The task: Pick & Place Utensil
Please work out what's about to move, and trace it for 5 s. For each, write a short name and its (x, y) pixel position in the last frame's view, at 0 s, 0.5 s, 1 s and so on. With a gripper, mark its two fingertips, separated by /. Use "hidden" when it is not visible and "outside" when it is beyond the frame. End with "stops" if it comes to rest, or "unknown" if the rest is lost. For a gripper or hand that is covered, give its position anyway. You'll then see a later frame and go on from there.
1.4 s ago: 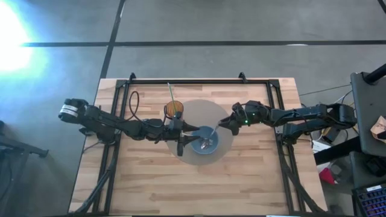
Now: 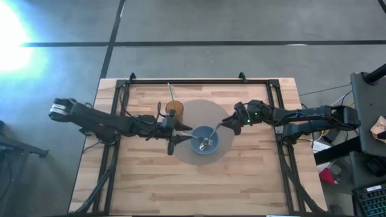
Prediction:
robot's left gripper: (192, 129)/(193, 137) (179, 129)/(179, 135) (169, 139)/(169, 139) (158, 139)/(158, 139) (155, 138)/(155, 138) (151, 137)/(151, 137) (151, 136)/(151, 136) (152, 135)/(152, 135) stops
robot's right gripper: (220, 124)/(221, 121) (227, 119)/(228, 115) (238, 121)/(236, 116) (244, 120)/(242, 117) (245, 119)/(244, 118) (259, 113)/(259, 113) (259, 116)/(259, 116) (248, 115)/(248, 115) (245, 115)/(245, 115) (242, 117)/(242, 117) (241, 118)/(241, 118)

